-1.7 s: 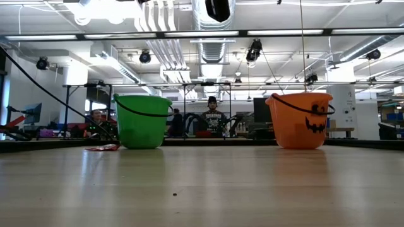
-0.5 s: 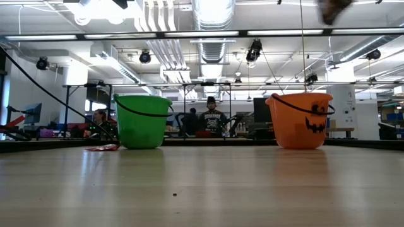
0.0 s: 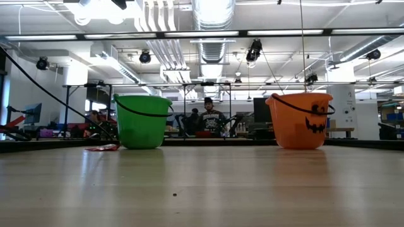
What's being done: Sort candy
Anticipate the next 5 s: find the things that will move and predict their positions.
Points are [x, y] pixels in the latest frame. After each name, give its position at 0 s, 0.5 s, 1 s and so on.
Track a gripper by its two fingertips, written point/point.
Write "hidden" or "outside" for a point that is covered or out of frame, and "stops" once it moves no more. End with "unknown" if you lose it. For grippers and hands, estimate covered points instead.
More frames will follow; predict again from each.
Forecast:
robot's left gripper: [125, 10]/[124, 7] [125, 10]/[124, 7] [122, 11]/[120, 7] [101, 13]/[99, 6] [68, 11]/[72, 4] outside outside outside outside outside outside

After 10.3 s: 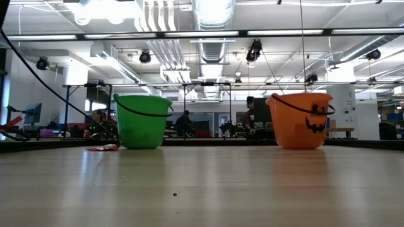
robot's left gripper: outside outside outside outside outside outside [172, 4]/[176, 2] [151, 43]/[156, 43] [110, 58]/[115, 59] [91, 75]/[94, 74] [83, 107]/[87, 107]

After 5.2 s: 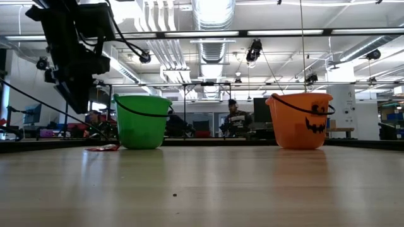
robot's left gripper: [80, 113]/[85, 113] [84, 114]/[90, 115] [96, 98]/[101, 99] [75, 123]/[82, 123] [87, 125]/[94, 126] [87, 137]/[93, 138] [84, 141]/[84, 141] [85, 140]/[85, 140] [75, 138]/[76, 138] [98, 119]/[98, 119] [95, 114]/[100, 112]

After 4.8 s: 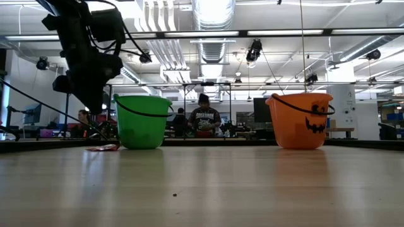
red candy packet: [103, 148] [103, 148] [103, 148] [103, 148] [102, 148] [102, 148] [100, 148] [96, 148] stops
robot's left gripper: [97, 115]/[99, 114] [96, 124]/[103, 122] [88, 141]/[94, 140] [91, 144]/[98, 144] [93, 147]/[101, 146] [91, 152]/[100, 150] [81, 156]/[89, 155] [84, 155]/[86, 155] [70, 155]/[78, 155] [80, 134]/[89, 134] [89, 138]/[97, 139]

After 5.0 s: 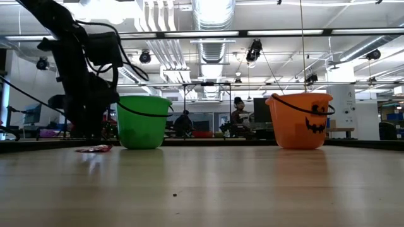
red candy packet: [95, 149] [95, 149] [95, 149] [98, 148] [91, 147] [92, 130] [113, 70] [129, 29] hidden hidden hidden
robot's left gripper: [89, 138]/[97, 139] [96, 138]/[106, 138] [87, 140]/[99, 142] [86, 149]/[98, 151] [85, 155]/[90, 156] [87, 139]/[87, 139] [117, 67]/[117, 67] [136, 18]/[136, 18] outside outside outside

